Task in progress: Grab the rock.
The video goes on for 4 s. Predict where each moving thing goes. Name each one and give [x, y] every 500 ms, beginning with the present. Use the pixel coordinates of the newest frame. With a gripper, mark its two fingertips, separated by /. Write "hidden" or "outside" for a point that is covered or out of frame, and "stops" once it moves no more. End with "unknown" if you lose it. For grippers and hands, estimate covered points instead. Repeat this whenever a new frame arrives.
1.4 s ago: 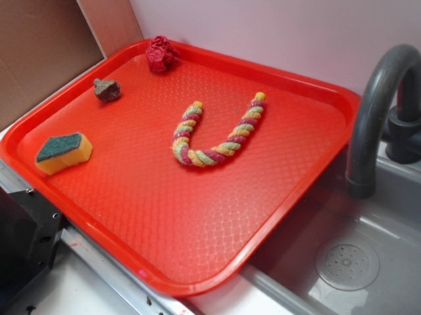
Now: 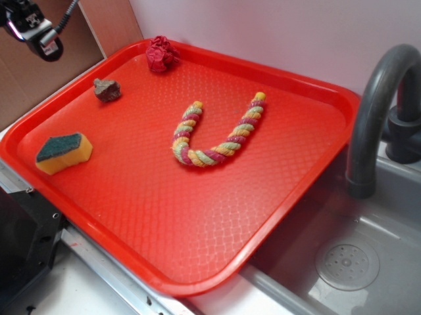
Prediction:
robot's right gripper: [29, 38]/[53, 53] [53, 58]/[75, 71] [66, 69]/[87, 80] [83, 80]/[104, 92] [103, 98]/[124, 111] [103, 92]/[126, 105] [111, 88]/[129, 98] [98, 82]/[119, 95] [67, 26]/[84, 34]

